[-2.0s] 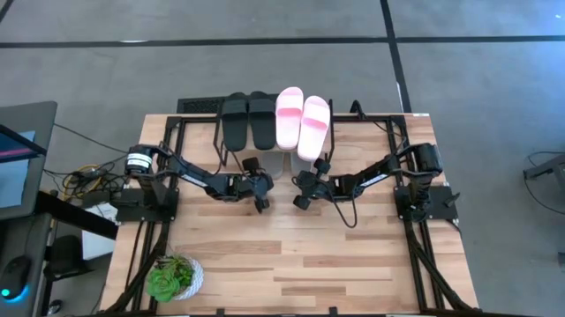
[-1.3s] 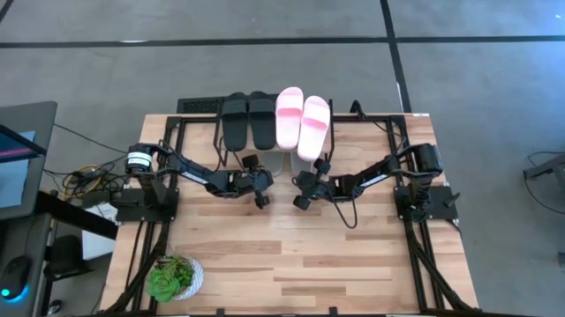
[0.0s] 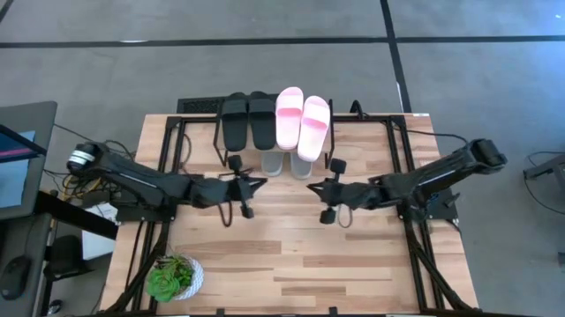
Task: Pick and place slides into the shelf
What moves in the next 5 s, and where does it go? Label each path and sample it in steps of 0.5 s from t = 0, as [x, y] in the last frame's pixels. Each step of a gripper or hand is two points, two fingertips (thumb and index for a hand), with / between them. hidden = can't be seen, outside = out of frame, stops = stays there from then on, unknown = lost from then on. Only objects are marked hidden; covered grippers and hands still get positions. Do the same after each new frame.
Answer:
robot's left gripper: [268, 180]/[268, 180] [242, 157]/[242, 158] [221, 145]/[221, 146] [212, 153]/[212, 153] [204, 155]/[204, 155] [202, 158]/[202, 158] [205, 163]/[205, 164] [211, 167]/[212, 168] [212, 171]/[212, 171] [215, 169]/[215, 169] [220, 171]/[220, 171]
robot's right gripper: [306, 186]/[306, 186] [327, 176]/[327, 176] [355, 161]/[355, 161] [364, 163]/[364, 163] [372, 168]/[372, 168] [375, 176]/[375, 176] [370, 185]/[370, 185] [364, 190]/[364, 190] [362, 196]/[362, 196] [358, 190]/[358, 190] [356, 191]/[356, 191]

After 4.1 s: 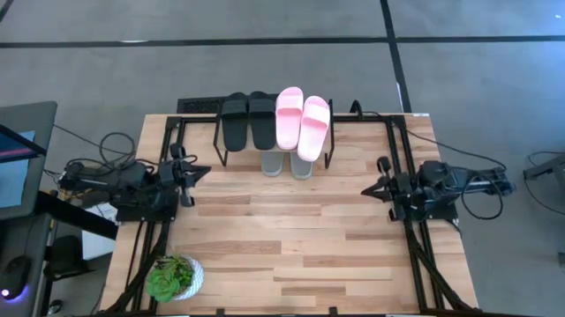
robot's left gripper: [212, 168]/[212, 169] [217, 169]/[217, 170] [220, 173]/[220, 173] [221, 176]/[221, 176] [222, 175]/[222, 175] [223, 177]/[223, 177] [216, 177]/[216, 177] [220, 182]/[220, 182] stops
robot's right gripper: [361, 193]/[361, 193] [356, 191]/[356, 191] [357, 192]/[357, 192] [355, 192]/[355, 192] [353, 188]/[353, 188] stops

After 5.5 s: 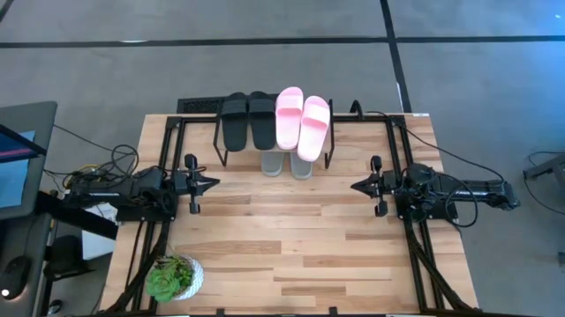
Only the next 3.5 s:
human hand: outside outside outside [0, 295]/[4, 276] [0, 290]/[11, 273] [0, 285]/[18, 269] stops

